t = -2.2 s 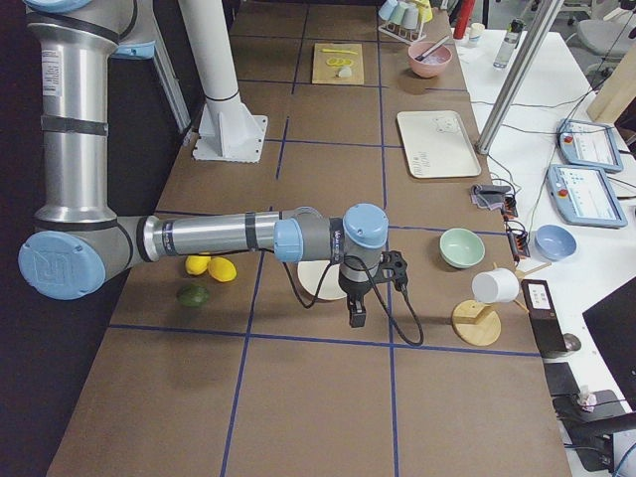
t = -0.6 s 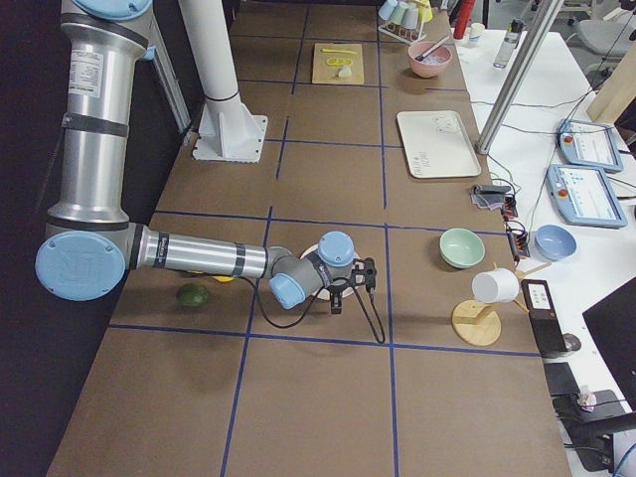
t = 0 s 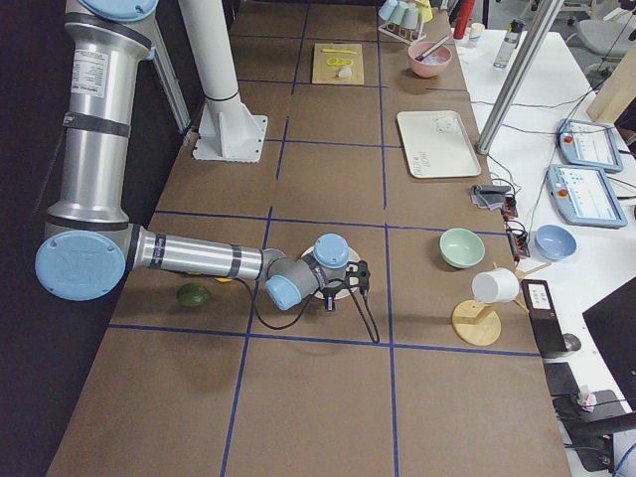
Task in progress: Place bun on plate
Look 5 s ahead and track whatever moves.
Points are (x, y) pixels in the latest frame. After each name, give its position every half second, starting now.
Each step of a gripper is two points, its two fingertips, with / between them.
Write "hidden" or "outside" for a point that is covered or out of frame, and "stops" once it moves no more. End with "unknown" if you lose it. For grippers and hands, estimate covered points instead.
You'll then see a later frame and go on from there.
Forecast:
round cream plate: (330, 272) (333, 243) (336, 213) (336, 180) (337, 147) (337, 138) stops
robot's right gripper: (329, 292)/(329, 305) (333, 284)/(333, 286) (343, 231)/(343, 232) (342, 185)/(342, 187) (331, 159)/(331, 160) (331, 150)/(331, 152) (344, 145)/(340, 160) (360, 154)/(359, 172) (371, 202)/(378, 223) (353, 260)/(360, 289) (325, 305)/(325, 340)

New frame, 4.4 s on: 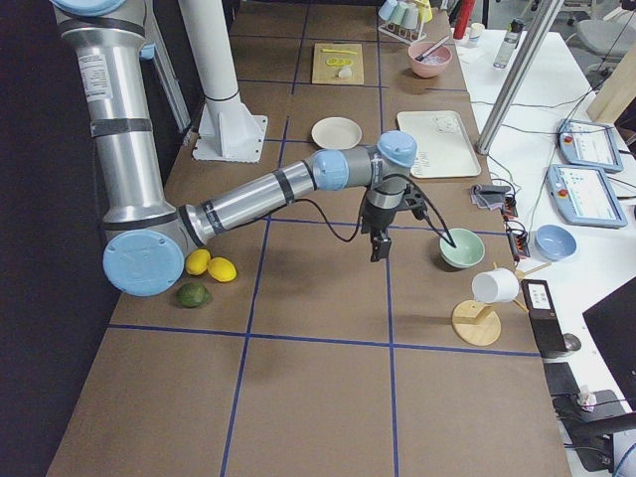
small white bun: (345, 73) (345, 73) (345, 73) (345, 73) (345, 73) (345, 73) (345, 73) (345, 77) (347, 93) (344, 108) (338, 123)
robot's left gripper: outside/(350, 2) outside/(353, 2) outside/(354, 4) (356, 17)/(355, 23) (350, 49)/(349, 57) (346, 70)/(346, 79) (345, 72)/(345, 81) (345, 77)/(345, 79) (350, 88)/(351, 89) (345, 120)/(346, 121) (337, 139)/(337, 141)
robot's right gripper: (361, 243)/(370, 270) (330, 295)/(331, 329) (326, 313)/(327, 348) stops

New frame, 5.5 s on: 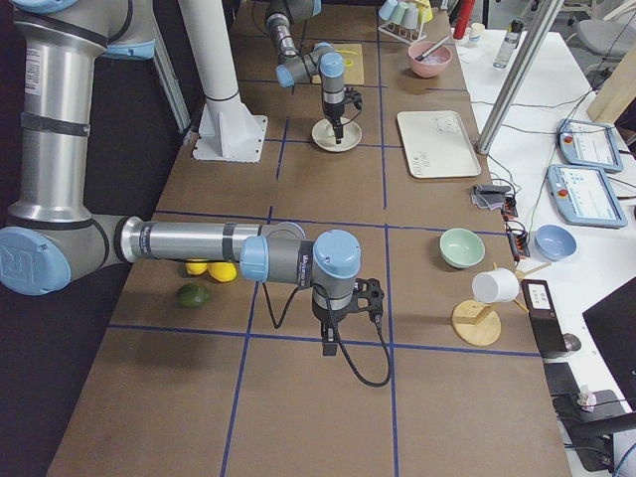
robot's left gripper: (334, 135)/(338, 145) (333, 132)/(338, 145) (333, 132)/(338, 145) (334, 121)/(338, 134) (338, 80)/(338, 92) (351, 30)/(346, 41) outside/(355, 5) outside stops

